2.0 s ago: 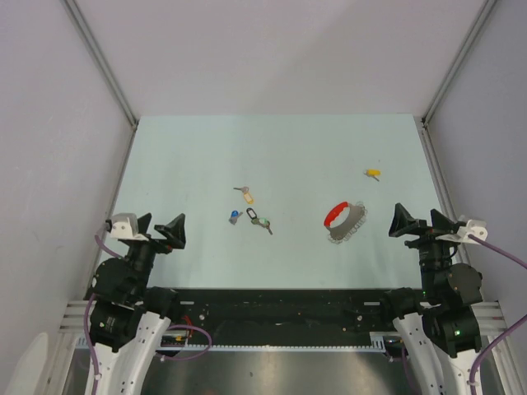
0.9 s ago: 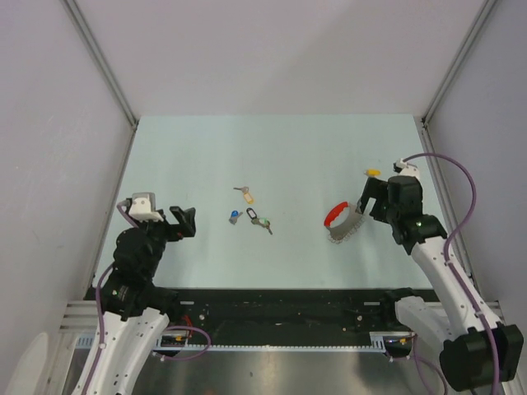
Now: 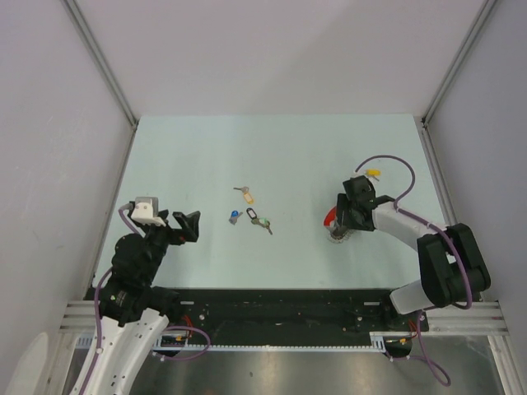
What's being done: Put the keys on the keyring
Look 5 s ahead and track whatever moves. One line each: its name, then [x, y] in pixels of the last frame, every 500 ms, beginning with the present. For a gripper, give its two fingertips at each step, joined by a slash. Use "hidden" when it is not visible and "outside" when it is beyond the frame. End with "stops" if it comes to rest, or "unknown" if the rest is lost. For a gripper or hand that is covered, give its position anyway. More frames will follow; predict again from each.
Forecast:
metal keyring holder with red handle: [344, 221] [330, 223] [317, 229] [311, 232] [313, 232] [313, 232] [310, 232] stops
robot's right gripper: [340, 224]/[359, 226] [320, 233]/[337, 232] [295, 244]/[314, 240] [285, 254]/[293, 250] [292, 261]/[300, 255] [292, 256]/[308, 247] [299, 244]/[312, 239] [294, 244]/[301, 242] [297, 249]/[302, 248] [296, 239]/[303, 239] [295, 247]/[301, 247]

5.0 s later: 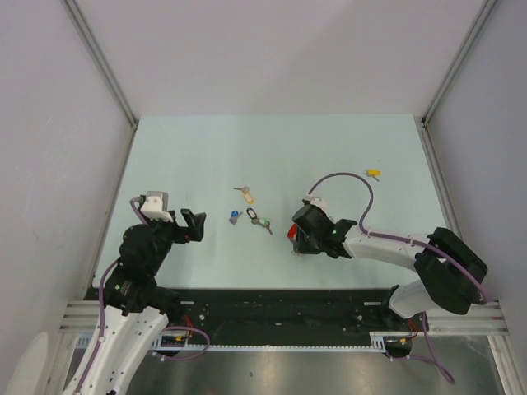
robot's left gripper: [175, 211]/[204, 213] [176, 211]/[205, 213] [176, 211]/[205, 213] [176, 211]/[205, 213] [177, 212]/[205, 214] [177, 212]/[205, 214] [177, 212]/[205, 214] [186, 211]/[213, 214] [211, 201]/[234, 205] [238, 193]/[257, 206] [264, 191]/[279, 207]
robot's right gripper: [295, 247]/[301, 247] [293, 249]/[299, 249] [293, 242]/[300, 242] [293, 247]/[297, 247] [293, 248]/[298, 248] [292, 246]/[296, 246] [296, 246]/[296, 246] [297, 233]/[297, 233] [305, 223]/[305, 223] [307, 210]/[307, 210] [303, 206]/[303, 206]

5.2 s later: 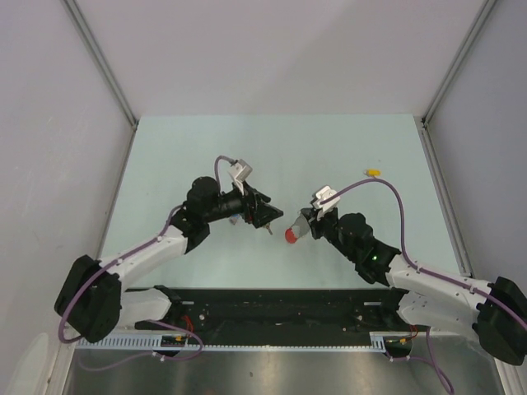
metal keyring holder with red handle: [300, 228] [295, 229] [293, 233] [292, 233] [292, 235] [291, 235] [295, 235] [290, 232] [294, 239] [292, 239] [286, 237]
robot's left gripper: [271, 200]/[283, 212] [285, 210]/[290, 220] [295, 214]/[298, 221] [296, 221]/[297, 222] [292, 219]/[292, 219] [293, 222]/[294, 224] [294, 221]/[296, 225] [296, 220]/[296, 220] [298, 221]/[298, 221] [297, 222]/[297, 222] [292, 221]/[292, 221]
robot's right gripper: [302, 209]/[302, 209] [299, 210]/[299, 210] [297, 211]/[297, 211] [297, 212]/[297, 212] [298, 212]/[298, 212] [298, 214]/[298, 214] [296, 215]/[296, 215] [295, 217]/[295, 217] [296, 218]/[299, 215] [298, 218]/[300, 217] [297, 209]/[304, 204]

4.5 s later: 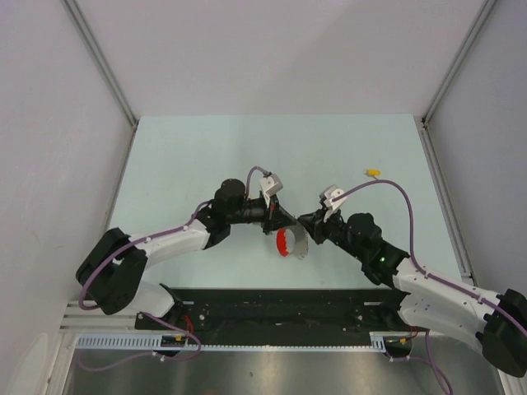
metal keyring holder with red handle: [292, 239] [286, 236] [284, 234] stops
robot's right gripper: [299, 218]/[300, 217] [296, 208]/[304, 203] [297, 215]/[305, 212] [294, 214]/[300, 213] [289, 215]/[293, 214] [289, 216]/[291, 216] [288, 217]/[290, 217] [287, 215]/[289, 214] [290, 209]/[292, 209] [288, 213]/[290, 212] [286, 214]/[288, 214]

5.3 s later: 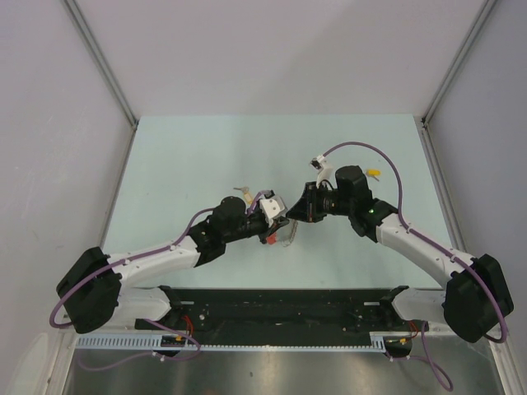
metal keyring holder with red handle: [282, 231] [284, 233] [283, 234] [273, 232] [270, 233] [285, 240] stops
robot's left gripper: [289, 221]/[289, 221] [286, 221]/[287, 222] [284, 221]/[285, 223] [254, 206]/[268, 216] [209, 198]/[238, 207] [195, 201]/[224, 211] [224, 212]/[243, 229] [249, 227]/[256, 242] [261, 232]/[262, 241] [261, 239]/[262, 246] [263, 233]/[263, 240]
robot's right gripper: [286, 215]/[287, 214] [285, 215]/[285, 215] [285, 217]/[285, 217] [275, 237]/[281, 233] [271, 245]/[281, 240] [282, 253]/[297, 246] [285, 244]/[299, 235] [301, 223]/[314, 216] [308, 217]/[323, 211] stops

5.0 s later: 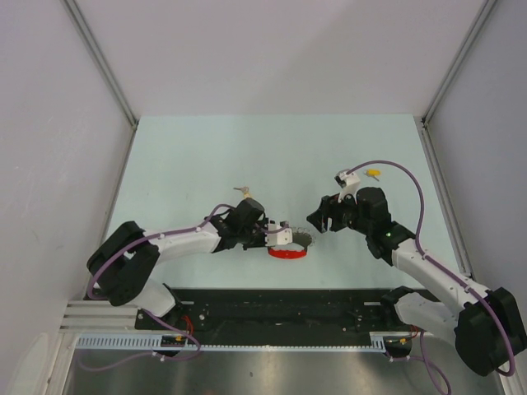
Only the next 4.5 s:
robot's left gripper: [263, 234]/[263, 241] [264, 231]/[265, 236] [263, 233]/[263, 238] [263, 233]/[263, 238] [261, 233]/[261, 240] [259, 235]/[259, 241] [259, 234]/[260, 239] [261, 236]/[261, 239] [262, 236]/[262, 236] [264, 221]/[264, 221]

